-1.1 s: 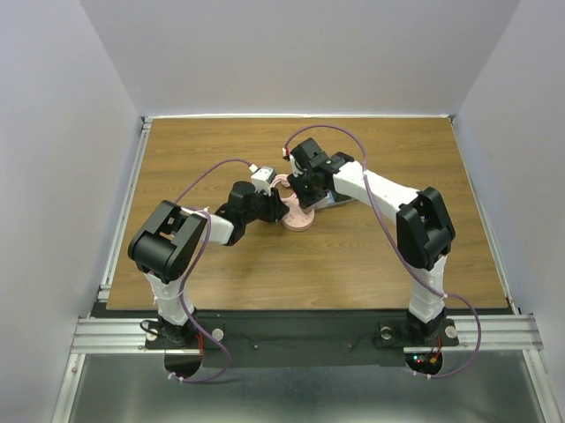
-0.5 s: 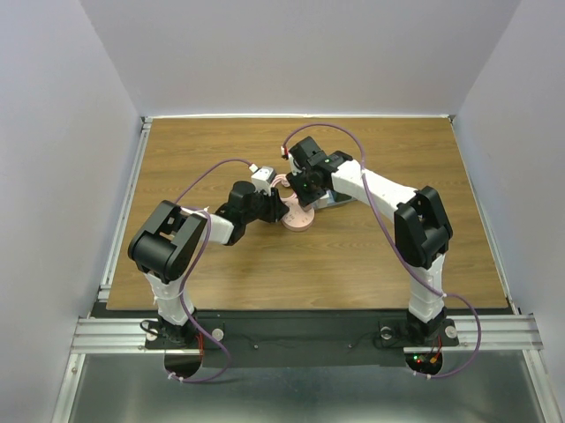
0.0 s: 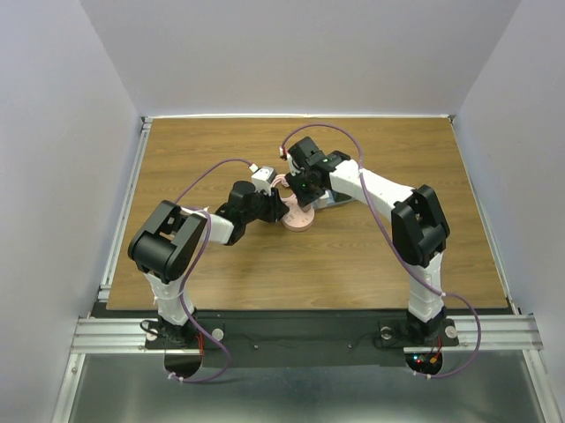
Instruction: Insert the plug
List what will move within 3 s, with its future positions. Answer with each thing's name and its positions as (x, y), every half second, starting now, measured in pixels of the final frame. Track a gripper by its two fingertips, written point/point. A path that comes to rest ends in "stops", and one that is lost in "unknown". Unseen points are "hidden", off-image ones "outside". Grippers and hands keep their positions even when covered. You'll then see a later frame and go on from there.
robot's left gripper: (283, 207)/(289, 209) (283, 207)/(289, 209) (284, 207)/(289, 209) (283, 207)/(289, 209) (283, 207)/(289, 209) (275, 205)/(287, 208) (221, 160)/(244, 156)
robot's right gripper: (302, 203)/(310, 199) (302, 206)/(309, 201) (302, 206)/(309, 202) (300, 205)/(308, 201) (294, 205)/(316, 195) (315, 184)/(344, 175) (362, 183)/(393, 187)

